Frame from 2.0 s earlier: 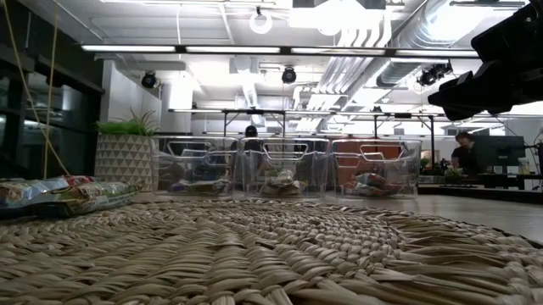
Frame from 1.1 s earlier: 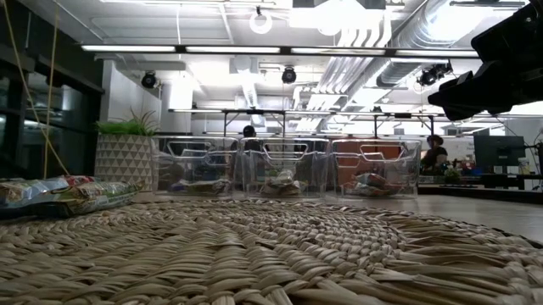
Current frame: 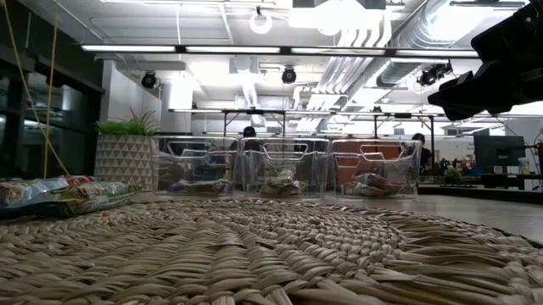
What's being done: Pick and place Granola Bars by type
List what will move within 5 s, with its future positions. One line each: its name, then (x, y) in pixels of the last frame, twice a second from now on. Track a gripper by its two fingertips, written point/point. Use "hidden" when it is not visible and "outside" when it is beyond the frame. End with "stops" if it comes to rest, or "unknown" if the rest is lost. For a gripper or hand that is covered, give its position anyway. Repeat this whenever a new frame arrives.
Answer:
blue granola bar: hidden (212, 36) (208, 102) (205, 131) (207, 148) (208, 164) (207, 175) stops
robot's left gripper: outside (211, 33)/(215, 32) (207, 101)/(211, 101) (205, 133)/(208, 132) (205, 142)/(208, 142) (209, 161)/(212, 161) (207, 171)/(211, 171) (202, 160)/(217, 161) (219, 89)/(229, 80) outside outside

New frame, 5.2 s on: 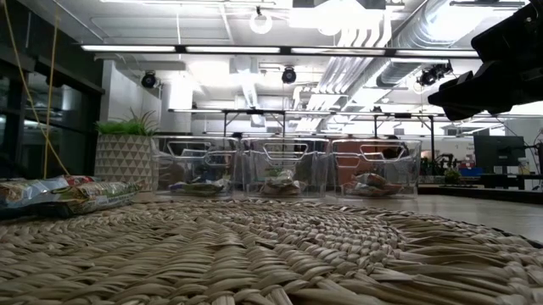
red and light blue granola bar: (41, 191) (41, 191) (41, 191) (41, 191) (39, 192) (37, 194) (37, 193) (39, 167) (61, 121) (143, 20) hidden
robot's left gripper: outside outside outside/(49, 28) (16, 135)/(66, 139) (0, 178)/(54, 182) outside/(56, 208) (12, 210)/(47, 209) (17, 208)/(40, 208) (63, 137)/(78, 133) outside outside

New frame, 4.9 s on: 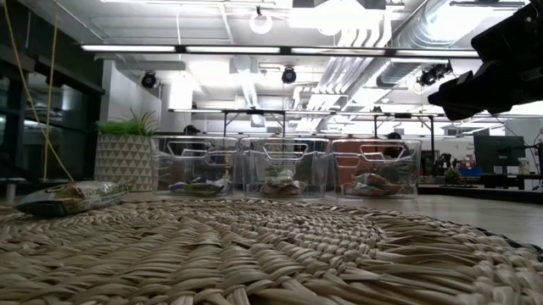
red and light blue granola bar: hidden hidden hidden hidden (344, 108) (343, 132) (342, 146) (345, 148) (356, 177) (358, 185) (358, 185)
robot's left gripper: outside outside outside (364, 47)/(368, 40) (353, 116)/(358, 111) (345, 143)/(351, 138) (341, 148)/(347, 143) (344, 147)/(350, 142) (344, 157)/(356, 148) (351, 120)/(363, 109) (304, 61)/(315, 52)

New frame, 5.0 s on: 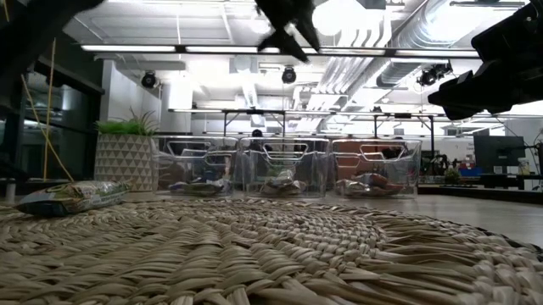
green granola bar: (74, 198) (74, 198) (74, 198) (74, 198) (74, 198) (74, 198) (74, 198) (74, 198) (73, 199) (74, 199) (93, 180)
robot's left gripper: (304, 61)/(315, 52) (238, 11)/outside outside outside (48, 55)/(113, 57) (71, 124)/(124, 130) (74, 170)/(134, 164) (68, 186)/(130, 181) (67, 200)/(130, 195) (76, 204)/(119, 201) (86, 204)/(111, 202)

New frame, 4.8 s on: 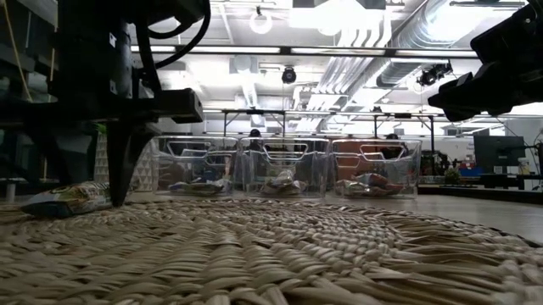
green granola bar: (77, 198) (117, 153) (156, 109) hidden hidden hidden (277, 52) (277, 87) (276, 130) (275, 152) (274, 166)
robot's left gripper: (83, 204)/(114, 202) (92, 200)/(110, 199) (129, 156)/(143, 153) (263, 25)/(272, 14) outside outside (287, 20)/(291, 14) (268, 97)/(272, 92) (274, 138)/(280, 134) (281, 146)/(284, 144) (280, 148)/(291, 142)

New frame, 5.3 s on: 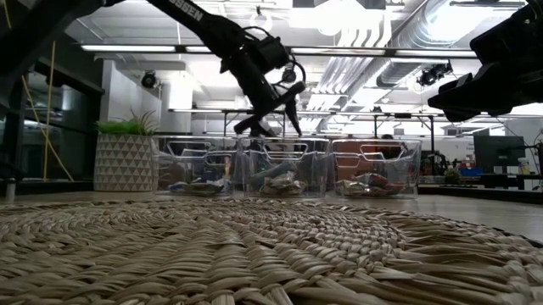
robot's left gripper: (281, 144)/(298, 134) (316, 58)/(328, 41) outside outside outside outside outside outside outside outside outside

